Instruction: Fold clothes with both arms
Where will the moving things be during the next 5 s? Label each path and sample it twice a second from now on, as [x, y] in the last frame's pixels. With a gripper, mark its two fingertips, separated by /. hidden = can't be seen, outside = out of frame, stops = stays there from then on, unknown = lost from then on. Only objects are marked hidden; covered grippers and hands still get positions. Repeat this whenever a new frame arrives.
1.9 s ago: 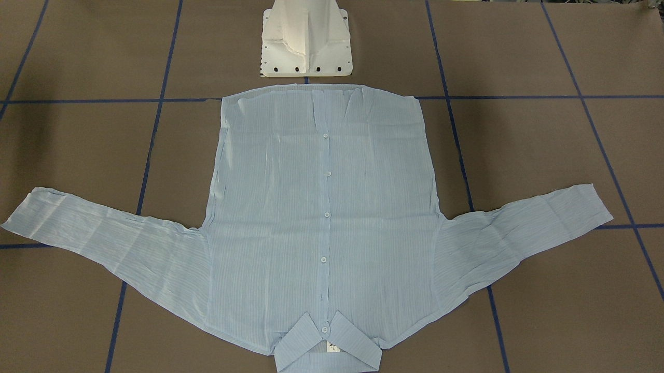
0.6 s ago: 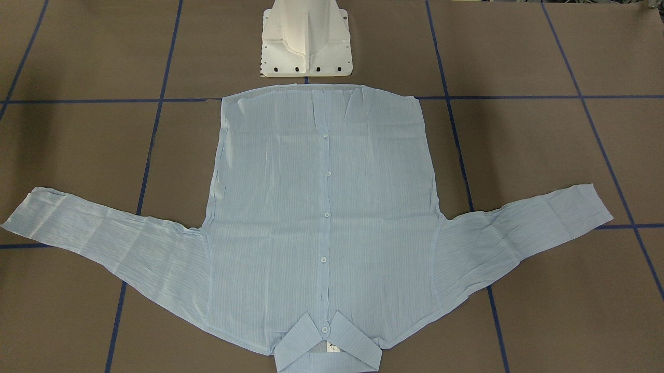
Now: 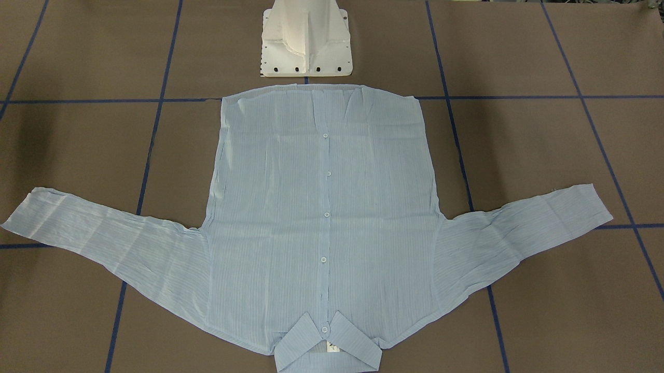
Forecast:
light blue shirt: [317, 226] [317, 226] [317, 226] [317, 226] [317, 226] [319, 226] [323, 226] [326, 226] [336, 226] [345, 227] [348, 226]
robot's left gripper: outside outside outside outside outside outside outside outside outside outside outside/[663, 134]
robot's right gripper: outside [21, 218]/outside [23, 221]/outside [21, 221]/outside [16, 224]/outside [10, 227]/[10, 227] [23, 220]/[23, 220] [93, 217]/[93, 217] [235, 230]/[235, 230] [332, 243]/[332, 243] [370, 236]/[370, 236]

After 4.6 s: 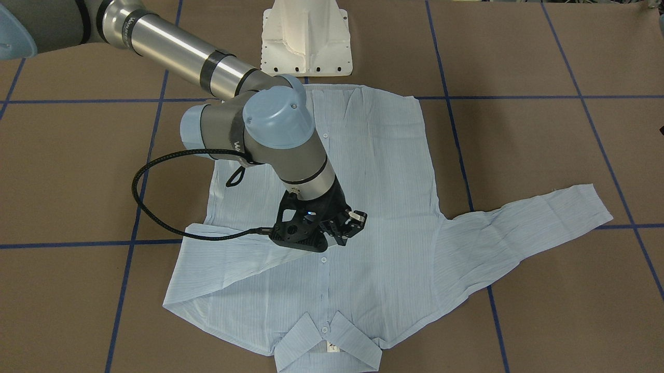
robot's left gripper: outside outside/[663, 134] outside outside outside/[658, 175] [656, 198]/[622, 192] [625, 189]/[595, 184] [603, 189]/[578, 184] stops
robot's right gripper: [342, 242]/[342, 242] [373, 236]/[373, 236] [380, 235]/[380, 235] [412, 227]/[391, 225] [420, 221]/[380, 217] [388, 218]/[351, 214] [364, 218]/[329, 214] [356, 217]/[322, 213] [351, 213]/[317, 209] [299, 204]/[266, 200] [266, 201]/[234, 198]

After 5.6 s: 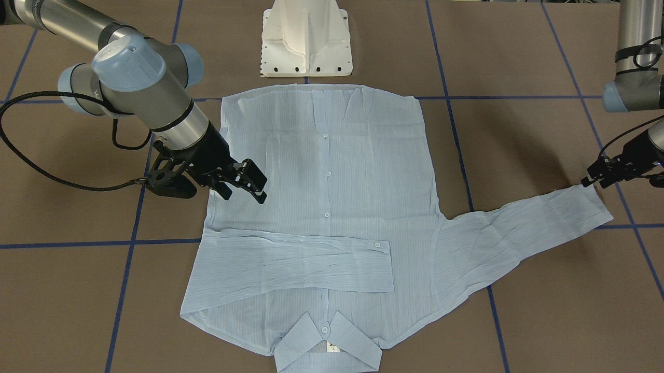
light blue shirt: [351, 225] [351, 225] [351, 225] [349, 225] [347, 226] [339, 225] [330, 225] [322, 224] stops
robot's left gripper: [600, 186]/[583, 185] [598, 186]/[581, 185] [595, 186]/[580, 185] [584, 185]/[583, 185] [554, 201]/[554, 201] [410, 232]/[410, 232] [290, 232]/[290, 232] [261, 219]/[260, 219] [267, 209]/[238, 211] [308, 191]/[274, 190] [351, 177]/[321, 171]
robot's right gripper: [263, 201]/[231, 198] [262, 201]/[231, 198] [262, 202]/[230, 198] [262, 201]/[231, 198] [254, 200]/[223, 197] [191, 206]/[160, 202] [145, 212]/[113, 208] [133, 215]/[100, 209] [135, 215]/[102, 209] [194, 189]/[161, 184] [235, 137]/[206, 130]

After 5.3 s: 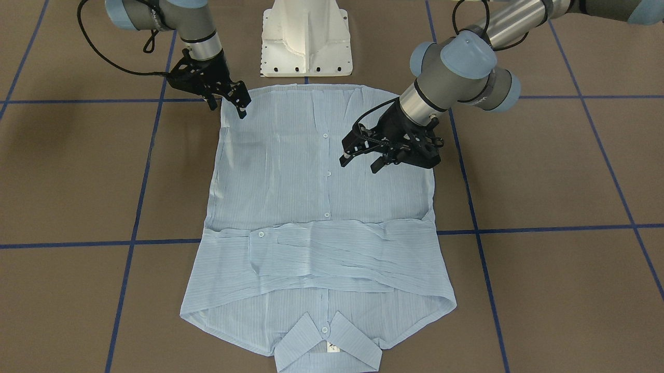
robot's left gripper: [370, 172]/[341, 165] [376, 171]/[347, 164] [376, 171]/[347, 164] [376, 171]/[347, 164] [377, 171]/[347, 165] [376, 169]/[348, 165] [386, 148]/[361, 148] [399, 116]/[372, 118] [409, 107]/[385, 111] [406, 102]/[386, 106] [406, 102]/[389, 106]
robot's right gripper: [243, 118]/[216, 110] [239, 110]/[214, 101] [234, 109]/[219, 103] [234, 107]/[220, 102] [229, 101]/[226, 100] [226, 97]/[226, 97] [213, 93]/[213, 92] [206, 90]/[206, 90] stops

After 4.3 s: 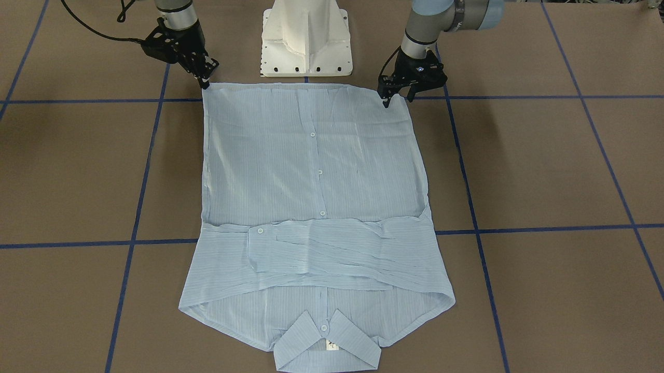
light blue shirt: [315, 222] [315, 222] [315, 222] [315, 220] [315, 218] [314, 216] [315, 214] [315, 213] [316, 221] [317, 238] [317, 254]
robot's left gripper: [408, 102]/[385, 107] [406, 102]/[388, 106] [407, 102]/[390, 106] [402, 102]/[395, 104] [400, 98]/[400, 98] [401, 84]/[401, 84] [399, 76]/[399, 76] [409, 98]/[409, 98] [421, 132]/[421, 132] [430, 168]/[430, 168] [443, 222]/[442, 222]
robot's right gripper: [207, 88]/[206, 88] [207, 88]/[207, 88] [208, 88]/[208, 88] [208, 88]/[208, 88] [208, 88]/[208, 87] [208, 78]/[208, 77] [203, 75]/[203, 75] [199, 89]/[199, 89] [190, 123]/[190, 123] [194, 163]/[194, 163] [189, 211]/[189, 211]

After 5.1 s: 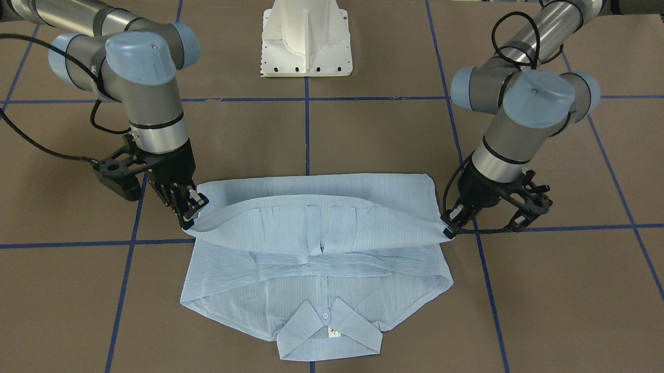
robot's left gripper: [448, 236]/[448, 236] [455, 267]/[455, 267] [455, 279]/[454, 280] [454, 280]/[454, 280] [458, 276]/[451, 282] [459, 271]/[451, 278] [462, 268]/[454, 274] [463, 269]/[456, 275] [464, 270]/[457, 276] [466, 269]/[459, 275] [469, 267]/[463, 272]
robot's right gripper: [188, 227]/[188, 227] [188, 267]/[188, 267] [186, 275]/[186, 275] [185, 278]/[185, 278] [202, 286]/[183, 273] [206, 244]/[179, 228] [197, 209]/[176, 192] [209, 198]/[189, 182] [215, 197]/[196, 181] [215, 196]/[201, 184] [210, 188]/[210, 188]

